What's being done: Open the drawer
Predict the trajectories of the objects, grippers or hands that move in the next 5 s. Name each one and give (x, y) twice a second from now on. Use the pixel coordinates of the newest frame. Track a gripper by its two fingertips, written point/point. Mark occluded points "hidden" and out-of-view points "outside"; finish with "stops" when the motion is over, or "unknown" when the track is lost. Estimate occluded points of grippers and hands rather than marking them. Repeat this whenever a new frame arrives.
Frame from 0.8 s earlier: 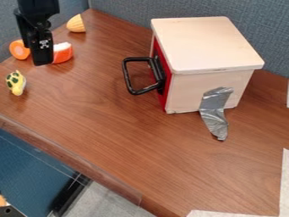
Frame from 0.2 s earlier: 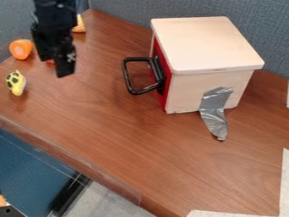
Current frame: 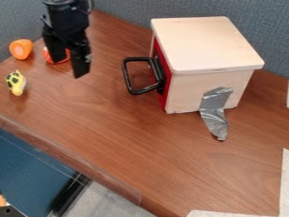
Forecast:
wooden drawer with red front and black handle: (190, 72) (190, 72) (190, 72) (190, 72) (190, 72) (184, 72) (171, 72) (150, 72) (138, 73) (130, 73) (127, 74)
black robot gripper: (58, 61)/(82, 76) (79, 65)/(107, 75) (96, 68)/(127, 75) (109, 73)/(140, 78) (116, 83)/(146, 87) (112, 87)/(130, 90) (100, 89)/(110, 90) (78, 87)/(87, 88) (66, 90)/(76, 90) (57, 92)/(67, 93) (53, 95)/(63, 96)

